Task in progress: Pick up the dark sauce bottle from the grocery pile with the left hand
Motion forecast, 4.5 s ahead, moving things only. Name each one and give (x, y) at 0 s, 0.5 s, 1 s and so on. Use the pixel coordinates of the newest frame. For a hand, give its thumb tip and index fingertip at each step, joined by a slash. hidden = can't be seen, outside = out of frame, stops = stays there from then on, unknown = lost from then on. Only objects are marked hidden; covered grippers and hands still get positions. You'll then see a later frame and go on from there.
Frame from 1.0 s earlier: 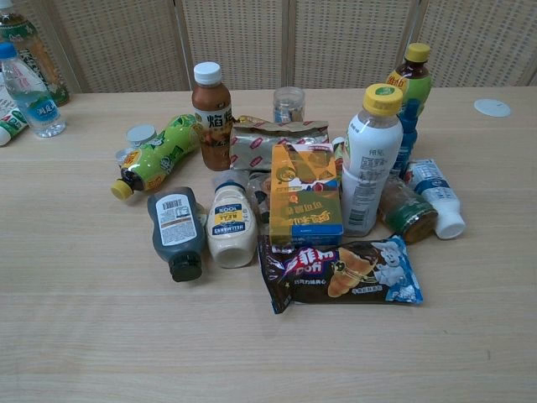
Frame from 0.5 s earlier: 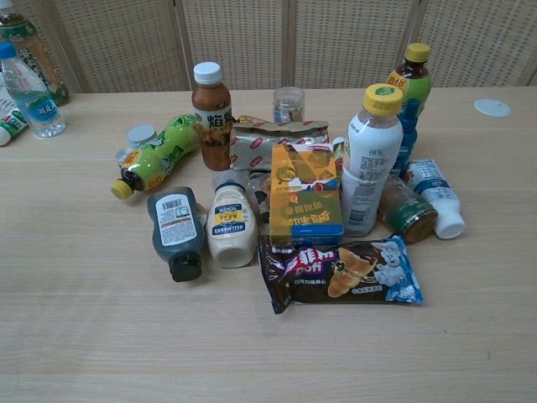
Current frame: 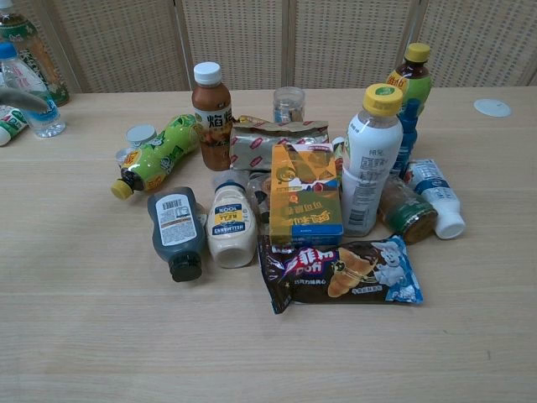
dark sauce bottle: (177, 232) (177, 232) (177, 232) (177, 232) (175, 233) (170, 230) (179, 196) (180, 151) (175, 98) (171, 45)
left robot hand: (0, 189)/(46, 107) (47, 249)/(147, 170) (122, 270)/(211, 204) (149, 274)/(235, 212) (150, 276)/(224, 221) (159, 260)/(196, 223) (154, 205)/(181, 169) (147, 148)/(169, 114) (137, 89)/(160, 57) (128, 30)/(151, 0)

